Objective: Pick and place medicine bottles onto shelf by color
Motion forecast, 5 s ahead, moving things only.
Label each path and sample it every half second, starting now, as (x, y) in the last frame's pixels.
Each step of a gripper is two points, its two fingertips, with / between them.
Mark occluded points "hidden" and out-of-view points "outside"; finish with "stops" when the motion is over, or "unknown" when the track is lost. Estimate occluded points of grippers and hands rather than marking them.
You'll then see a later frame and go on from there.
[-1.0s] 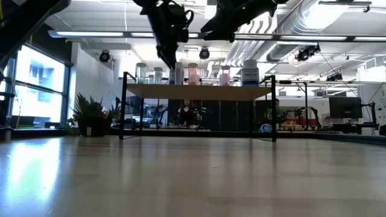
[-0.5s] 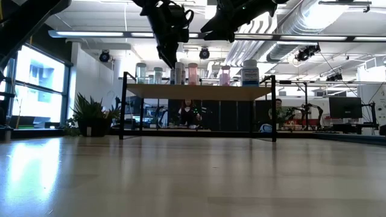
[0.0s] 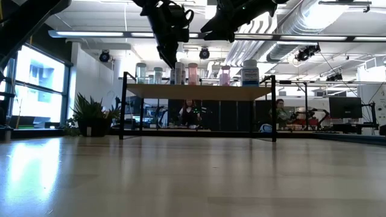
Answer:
robot's left gripper: (176, 71)/(176, 70) (175, 75)/(176, 73) (174, 76)/(174, 75) (176, 73)/(175, 71) (172, 59)/(173, 57) (172, 32)/(173, 23) (176, 10)/outside outside (104, 19)/(96, 3) (97, 32)/(89, 16) (98, 49)/(90, 35)
robot's right gripper: (201, 31)/(204, 39) (201, 31)/(204, 39) (201, 31)/(204, 39) (201, 31)/(204, 39) (201, 31)/(204, 39) (200, 29)/(203, 39) (195, 25)/(200, 36) (189, 11)/(194, 24) outside/(188, 12) outside outside

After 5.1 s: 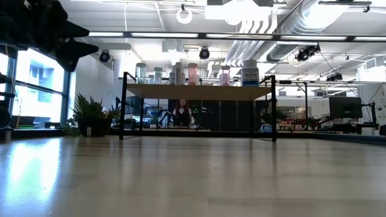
robot's left gripper: (98, 49)/(90, 35) (96, 57)/(88, 46) (97, 57)/(90, 45) (100, 55)/(96, 43) (103, 39)/(98, 26) (106, 45)/(99, 32) (107, 58)/(104, 47) stops
robot's right gripper: outside outside outside outside/(298, 18) (304, 24)/(297, 42) (303, 32)/(297, 50) (305, 58)/(301, 72) (306, 63)/(302, 77) stops

